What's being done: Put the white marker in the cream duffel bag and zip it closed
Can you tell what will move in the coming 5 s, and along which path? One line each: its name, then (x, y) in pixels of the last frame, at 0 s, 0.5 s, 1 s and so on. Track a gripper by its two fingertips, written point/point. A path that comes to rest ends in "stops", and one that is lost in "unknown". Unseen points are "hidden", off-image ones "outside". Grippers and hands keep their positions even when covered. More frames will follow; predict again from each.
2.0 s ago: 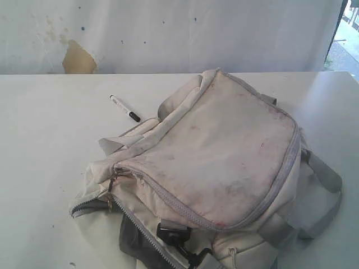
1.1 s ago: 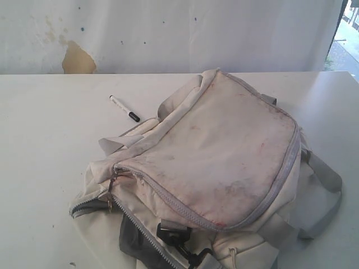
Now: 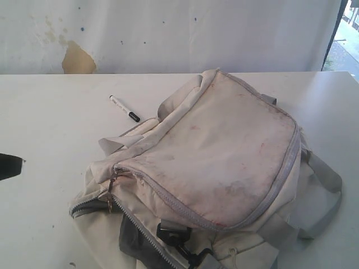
cream duffel bag: (199, 177) (199, 177) (199, 177) (199, 177) (199, 177) (199, 177) (200, 176) (201, 175) (198, 175) (195, 175) (192, 175)
robot's left gripper: outside/(22, 170) (43, 169)/(65, 146) (75, 178)/(88, 147) (86, 181)/(97, 151) (89, 178)/(102, 142) (104, 177)/(112, 159) (112, 163)/(112, 162) (115, 157)/(115, 157) (115, 157)/(115, 157) (113, 154)/(113, 154) (85, 140)/(85, 140)
robot's right gripper: outside (324, 179)/(336, 182) (284, 181)/(294, 183) (265, 166)/(270, 167) (186, 177)/(190, 177) (137, 187)/(137, 187) (98, 171)/(139, 179) (91, 172)/(121, 179) (109, 184)/(112, 184) (113, 217)/(114, 217) (169, 246)/(170, 246)

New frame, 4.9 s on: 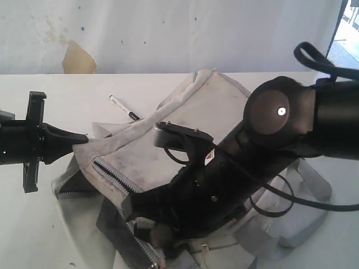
white marker: (125, 108) (121, 107) (117, 106) stops
cream duffel bag: (193, 175) (187, 174) (181, 172) (175, 171) (172, 170) (171, 170) (171, 170) (171, 170) (171, 170) (172, 169) (173, 168)
robot's left gripper: (88, 142)/(88, 141) (82, 138)/(82, 138) (84, 145)/(84, 145) (73, 144)/(73, 141) (66, 162)/(76, 135) (76, 172)/(92, 145) (109, 182)/(127, 140) (119, 204)/(143, 158) (142, 196)/(143, 195) (130, 196)/(130, 195) (121, 212)/(122, 210)
robot's right gripper: (151, 242)/(152, 242) (248, 252)/(249, 251) (283, 206)/(283, 206) (279, 162)/(279, 162) (270, 168)/(271, 167) (256, 161)/(256, 161) (241, 157)/(242, 157) (238, 155)/(238, 155) (238, 157)/(239, 157) (262, 136)/(262, 136) (276, 105)/(277, 105)

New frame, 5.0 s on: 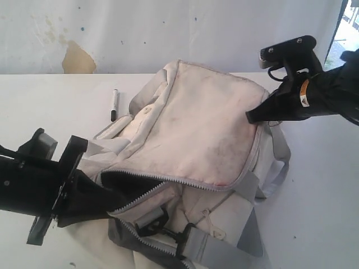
robot's left gripper: (121, 212)/(122, 210) (103, 238)/(104, 237) (109, 223)/(110, 221) (98, 221)/(123, 204) (72, 188)/(102, 183) (50, 178)/(82, 179) (12, 155)/(49, 149) (7, 149)/(45, 141) (5, 151)/(43, 144) outside/(32, 146) outside/(28, 153)
robot's right gripper: (276, 105)/(277, 105) (268, 108)/(268, 108) (261, 101)/(284, 100) (271, 94)/(304, 96) (246, 140)/(273, 137) (207, 183)/(220, 164) (162, 217)/(179, 179) (172, 234)/(191, 192) (197, 206)/(198, 203) (156, 85)/(156, 83) (145, 77)/(144, 75)

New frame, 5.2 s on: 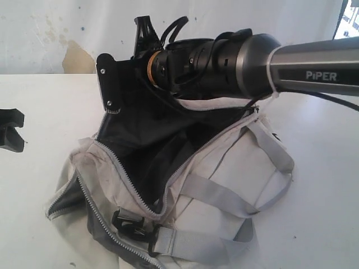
white marker: hidden hidden hidden hidden hidden hidden hidden hidden hidden (106, 108) (92, 92)
robot's left gripper: outside/(26, 147) outside/(13, 152) outside/(12, 152) outside/(12, 151) outside/(11, 154) outside/(11, 154) (14, 137)/(48, 129) (81, 96)/(102, 91) (103, 104)/(123, 105) (105, 107)/(110, 108) (94, 90)/(100, 91)
robot's right gripper: (136, 70)/(136, 67) (117, 104)/(117, 84) (120, 91)/(141, 64) (103, 59)/(140, 48) (136, 80)/(174, 71) (173, 82)/(210, 77) (225, 97)/(227, 97) (249, 105)/(249, 105) (260, 103)/(260, 103) stops

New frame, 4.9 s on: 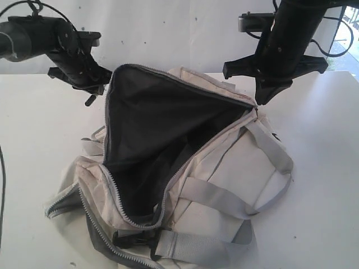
white marker: (99, 92) (66, 92) (40, 108) (104, 125) (132, 143) (148, 173) (160, 197) (160, 197) (160, 197) hidden hidden
cream duffel bag: (171, 170) (171, 170) (171, 170) (171, 170) (171, 170) (171, 170) (171, 170) (171, 170) (169, 170) (163, 173) (161, 174)
robot's left gripper: (97, 92)/(103, 93) (67, 91)/(74, 92) (40, 108)/(48, 110) (103, 125)/(111, 128) (139, 125)/(147, 126) (146, 155)/(155, 159) (112, 119)/(153, 131) (79, 101)/(121, 104) (109, 95)/(110, 95) (110, 116)/(114, 123) (88, 130)/(114, 162)
robot's right gripper: (260, 103)/(260, 103) (259, 103)/(259, 103) (260, 103)/(260, 103) (260, 103)/(260, 103) (260, 103)/(260, 103) (260, 103)/(260, 103) (260, 103)/(260, 103) (260, 103)/(260, 103) (260, 103)/(260, 103) (269, 100)/(269, 100) (264, 96)/(264, 96)

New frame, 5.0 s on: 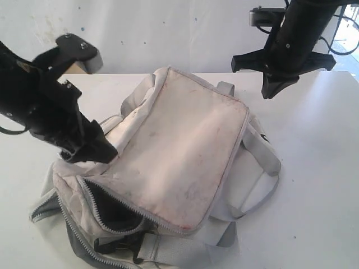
cream duffel bag: (161, 174) (161, 174) (161, 174) (161, 174) (163, 175) (165, 156) (172, 152) (176, 163) stops
robot's left gripper: (88, 130)/(114, 162) (18, 153)/(74, 153) (42, 184)/(96, 171) (62, 199)/(111, 180) (92, 181)/(96, 180) (80, 110)/(83, 108) (116, 79)/(118, 77) (110, 85)/(129, 75) (77, 64)/(100, 58) (113, 97)/(125, 96) (177, 179)/(197, 184)
robot's right gripper: (264, 96)/(264, 96) (231, 98)/(247, 98) (217, 91)/(239, 87) (212, 108)/(238, 103) (224, 111)/(226, 111) (249, 111)/(252, 111) (259, 144)/(262, 145) (234, 154)/(264, 164) (258, 132)/(296, 146) (283, 127)/(319, 143) (277, 126)/(305, 139)

